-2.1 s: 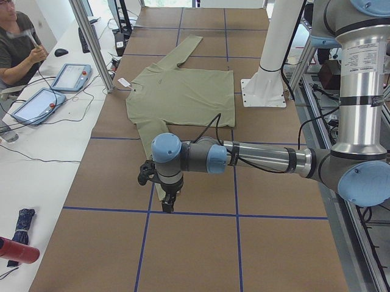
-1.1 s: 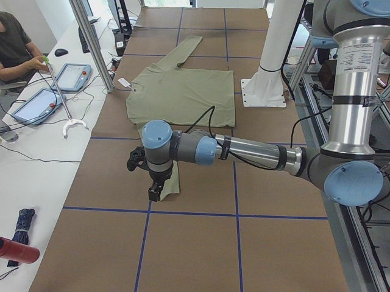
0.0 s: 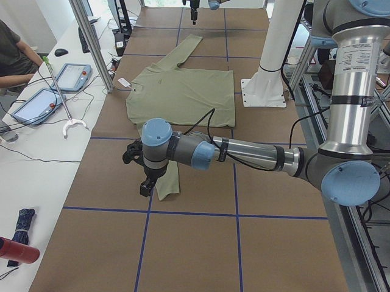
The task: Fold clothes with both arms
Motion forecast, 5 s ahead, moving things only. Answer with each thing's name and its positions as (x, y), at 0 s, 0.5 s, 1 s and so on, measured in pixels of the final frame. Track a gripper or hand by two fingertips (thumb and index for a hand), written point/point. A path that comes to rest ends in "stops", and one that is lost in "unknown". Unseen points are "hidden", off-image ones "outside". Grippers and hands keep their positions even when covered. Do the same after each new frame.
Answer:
robot's right gripper: (195, 27)/(193, 23) (196, 35)/(194, 31) (197, 37)/(195, 32) (197, 39)/(195, 34) (197, 39)/(196, 35) (197, 39)/(196, 36) (196, 38)/(196, 37) (195, 36)/(195, 36) (185, 38)/(185, 38) (171, 45)/(171, 45) (159, 55)/(159, 55)

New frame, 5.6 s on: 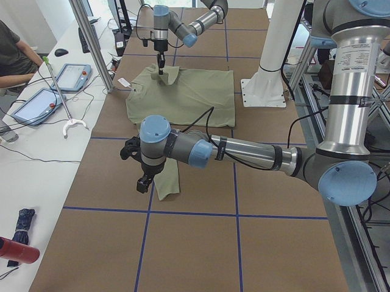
robot's left gripper: (145, 190)/(158, 173) (146, 191)/(159, 173) (146, 191)/(158, 173) (146, 190)/(158, 173) (151, 188)/(159, 170) (164, 195)/(165, 176) (168, 197)/(166, 179) (168, 197)/(165, 181) (169, 201)/(166, 184) (168, 198)/(166, 185) (167, 189)/(166, 187)
robot's right gripper: (163, 81)/(163, 81) (171, 94)/(171, 94) (176, 103)/(176, 102) (182, 110)/(179, 106) (176, 95)/(175, 88) (177, 66)/(176, 59) (180, 45)/(178, 39) (182, 39)/(179, 33) stops

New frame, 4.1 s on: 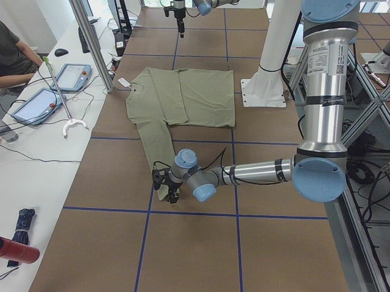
olive green long-sleeve shirt: (177, 107) (177, 107) (177, 106) (178, 104) (178, 101) (179, 98) stops
hand on the left: (34, 74)/(35, 77) (34, 74)/(35, 77) (34, 74)/(35, 77) (34, 74)/(35, 77) outside outside outside outside outside (36, 64)/(39, 67) (31, 77)/(33, 80)
robot's left gripper: (169, 200)/(166, 184) (168, 197)/(166, 186) (166, 185)/(166, 185) (160, 153)/(159, 153) (158, 109)/(158, 109) (166, 69)/(166, 69) (175, 60)/(174, 60) (184, 63)/(182, 61) (186, 70)/(181, 60) (184, 77)/(180, 66) (186, 90)/(185, 78)
robot's right gripper: (182, 38)/(180, 33) (183, 38)/(180, 33) (183, 38)/(181, 32) (189, 34)/(187, 29) (194, 30)/(193, 25) (199, 29)/(198, 23) (199, 29)/(198, 23) (199, 29)/(198, 24) (199, 29)/(197, 24) (197, 32)/(197, 27) (203, 45)/(203, 40)

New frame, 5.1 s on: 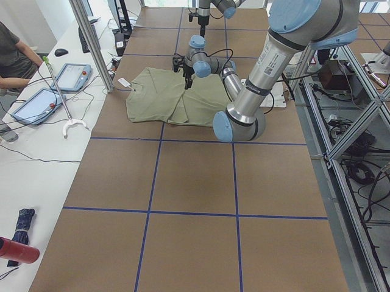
robot's left gripper: (186, 91)/(185, 80) (191, 102)/(192, 90) (192, 103)/(193, 91) stops
robot's right gripper: (204, 47)/(205, 42) (220, 60)/(220, 54) (231, 69)/(231, 62) (232, 74)/(232, 67) (231, 74)/(231, 68) (229, 74)/(229, 68) (229, 75)/(229, 70) stops

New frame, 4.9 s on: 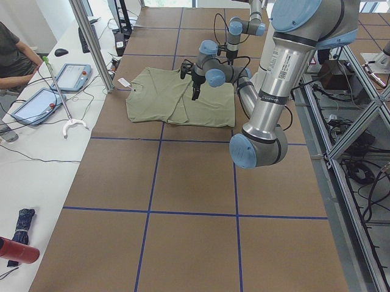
hand on the left: (33, 75)/(35, 78) (34, 73)/(36, 74) (35, 71)/(38, 70) (35, 71)/(37, 71) (34, 74)/(36, 75) stops
robot's left gripper: (193, 100)/(194, 88) (198, 109)/(197, 97) (213, 122)/(210, 110) (227, 124)/(224, 112) (230, 127)/(226, 116) (230, 128)/(227, 117) (232, 128)/(229, 119) (233, 128)/(230, 120) (232, 125)/(231, 121) (232, 122)/(232, 121) (234, 114)/(234, 113)
robot's right gripper: (229, 74)/(229, 73) (229, 71)/(229, 71) (228, 70)/(228, 70) (227, 70)/(227, 69) (227, 69)/(227, 69) (226, 69)/(226, 69) (226, 69)/(226, 68) (225, 68)/(225, 68) (225, 68)/(225, 68) (225, 68)/(225, 68) (225, 64)/(225, 63)

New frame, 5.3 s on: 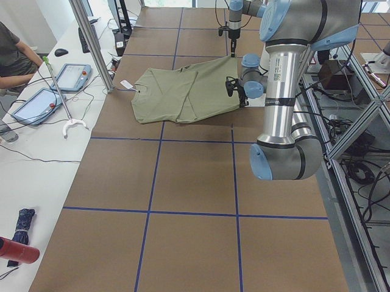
olive green long-sleeve shirt: (186, 92) (195, 90) (202, 88) (197, 89) (191, 90) (185, 91) (182, 91) (180, 91) stops
robot's left gripper: (240, 107)/(240, 107) (252, 101)/(252, 101) (253, 98)/(253, 97) (236, 97)/(236, 96) (215, 94)/(215, 94) (197, 96)/(197, 96) (182, 101)/(182, 100) (168, 110)/(168, 109) (163, 109)/(163, 108) (159, 109)/(159, 109) (157, 108)/(157, 108)
robot's right gripper: (232, 58)/(232, 58) (247, 52)/(247, 52) (246, 52)/(246, 52) (227, 52)/(227, 52) (205, 49)/(205, 49) (188, 48)/(188, 48) (176, 52)/(176, 51) (169, 55)/(169, 55) (166, 55)/(166, 55) stops

